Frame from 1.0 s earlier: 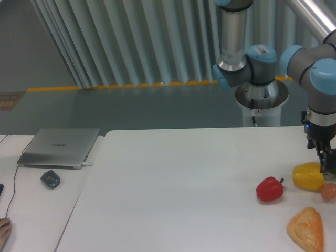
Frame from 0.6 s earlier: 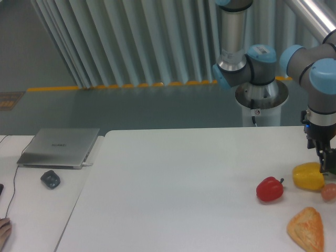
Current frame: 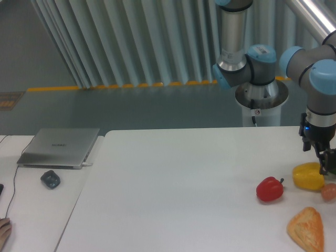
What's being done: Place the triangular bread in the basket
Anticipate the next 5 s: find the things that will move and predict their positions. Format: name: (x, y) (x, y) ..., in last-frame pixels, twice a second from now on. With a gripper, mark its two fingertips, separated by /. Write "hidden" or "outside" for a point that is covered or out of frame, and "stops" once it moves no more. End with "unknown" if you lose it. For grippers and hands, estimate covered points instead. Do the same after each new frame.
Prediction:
triangular golden bread: (307, 229) (307, 229) (307, 229) (307, 229) (307, 230) (310, 232) (324, 209) hidden hidden hidden hidden
gripper: (324, 173)/(308, 152) (310, 190)/(289, 170) (316, 211)/(293, 191) (321, 230)/(298, 209) (327, 237)/(303, 216) (316, 231)/(316, 231) (321, 211)/(321, 211) outside outside outside outside

